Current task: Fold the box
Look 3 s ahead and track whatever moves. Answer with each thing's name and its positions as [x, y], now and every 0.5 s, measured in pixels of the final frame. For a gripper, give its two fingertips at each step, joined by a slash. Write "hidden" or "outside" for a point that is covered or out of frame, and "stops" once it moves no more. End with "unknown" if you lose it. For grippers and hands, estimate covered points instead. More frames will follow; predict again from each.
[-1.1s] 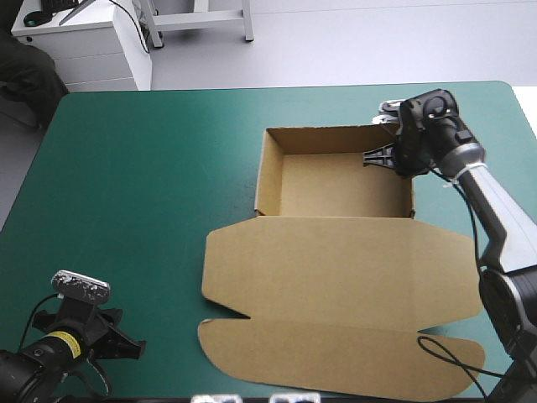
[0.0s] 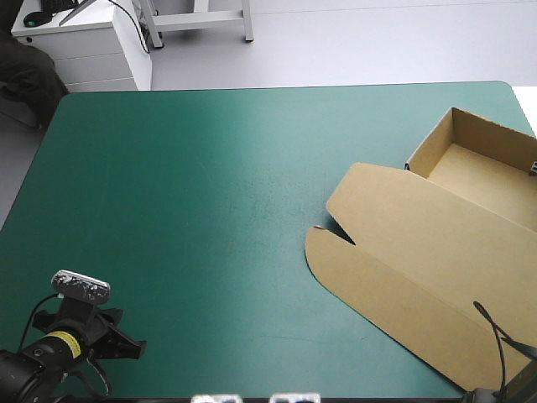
right gripper: [530, 170]/[535, 172] [526, 171]/[535, 173] [530, 156]/[535, 156] [466, 215]/[486, 206] [416, 282]/[443, 265] [421, 343]/[444, 318] [426, 361]/[453, 329]

